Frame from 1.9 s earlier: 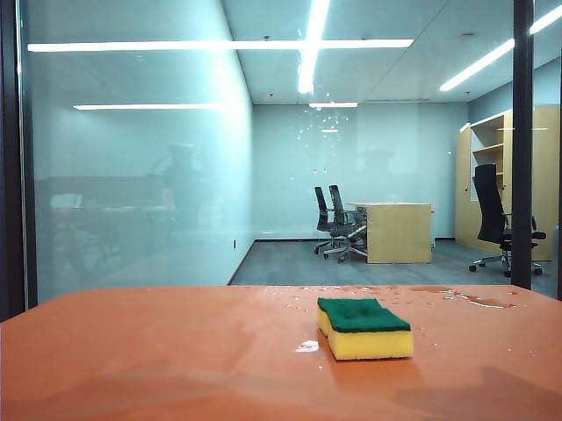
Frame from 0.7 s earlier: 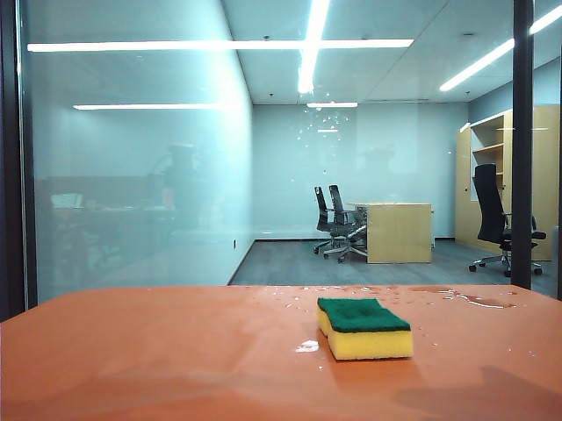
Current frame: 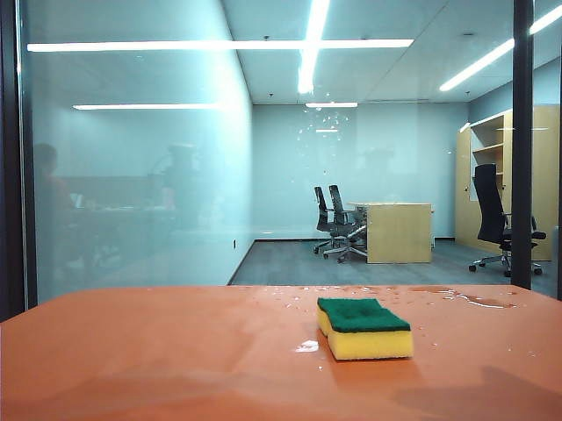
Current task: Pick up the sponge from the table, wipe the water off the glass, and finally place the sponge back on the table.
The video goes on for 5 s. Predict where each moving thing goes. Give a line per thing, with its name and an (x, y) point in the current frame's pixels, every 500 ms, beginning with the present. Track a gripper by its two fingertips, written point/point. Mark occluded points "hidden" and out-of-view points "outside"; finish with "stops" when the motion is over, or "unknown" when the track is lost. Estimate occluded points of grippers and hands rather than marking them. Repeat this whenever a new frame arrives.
green and yellow sponge: (364, 328) (364, 328) (364, 328) (364, 328) (364, 328) (364, 328) (364, 328) (362, 328) (356, 327) (354, 269) (356, 208)
robot's left gripper: outside outside outside outside outside outside (4, 201)/(4, 201) (4, 201)/(4, 201) (4, 201)/(4, 201) (5, 184)/(5, 184) (5, 148)/(5, 148)
robot's right gripper: outside outside outside outside (507, 132)/(525, 143) (414, 204)/(461, 238) (341, 272)/(400, 315) (330, 305)/(385, 339) (353, 330)/(355, 331) (345, 269)/(347, 269) (341, 185)/(343, 185)

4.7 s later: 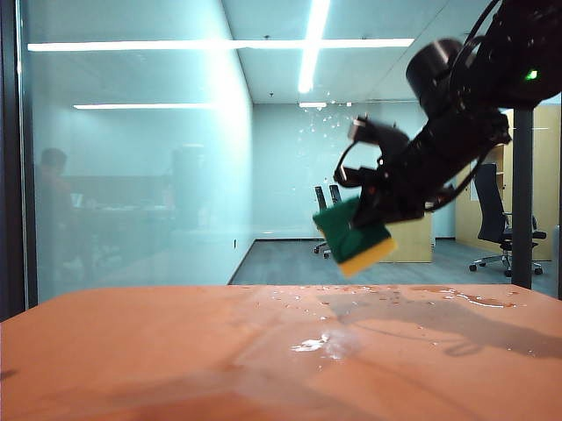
green and yellow sponge: (354, 236) (358, 184) (363, 133) (359, 103) (354, 132) (350, 161) (350, 152) (350, 96) (335, 127) (329, 180) (330, 163)
robot's left gripper: (5, 163)/(5, 163) (4, 135)/(4, 135) (3, 122)/(3, 122) stops
robot's right gripper: (347, 237)/(349, 237) (353, 148)/(354, 148) (372, 93)/(373, 93) (354, 91)/(355, 91) (347, 98)/(348, 98) (345, 151)/(346, 151) (347, 150)/(348, 150) (347, 89)/(348, 89) (325, 130)/(326, 130) (328, 192)/(329, 192) (320, 170)/(321, 170)

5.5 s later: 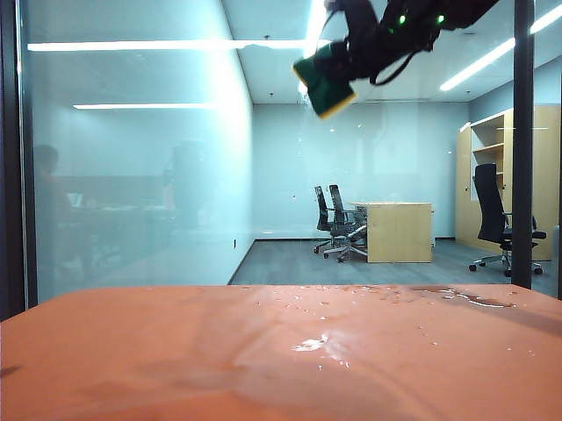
green and yellow sponge: (324, 82) (306, 127) (311, 159) (324, 126) (350, 47) (414, 37) (476, 76) (488, 172) (421, 249) (370, 316) (346, 336)
robot's left gripper: (3, 121)/(3, 121) (3, 122)/(3, 122) (3, 122)/(3, 122) (3, 122)/(3, 122) (3, 122)/(3, 122) (1, 122)/(1, 122) outside outside stops
robot's right gripper: (322, 76)/(323, 76) (305, 121)/(306, 120) (309, 183)/(310, 182) (314, 102)/(315, 102) (342, 27)/(343, 26) (410, 16)/(411, 16) (474, 52)/(475, 52) (491, 153)/(493, 153) (421, 233)/(423, 234) (370, 297)/(372, 298) (343, 281)/(373, 306)

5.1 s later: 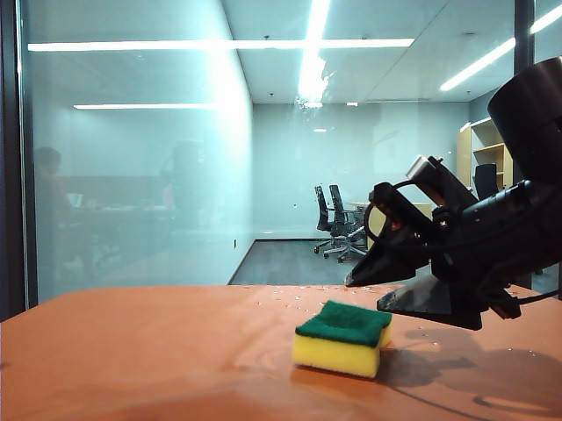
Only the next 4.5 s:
robot's right gripper: (344, 285)/(373, 308) (363, 286)/(363, 286) (448, 216)/(448, 216) (550, 148)/(551, 148) outside outside outside outside outside outside

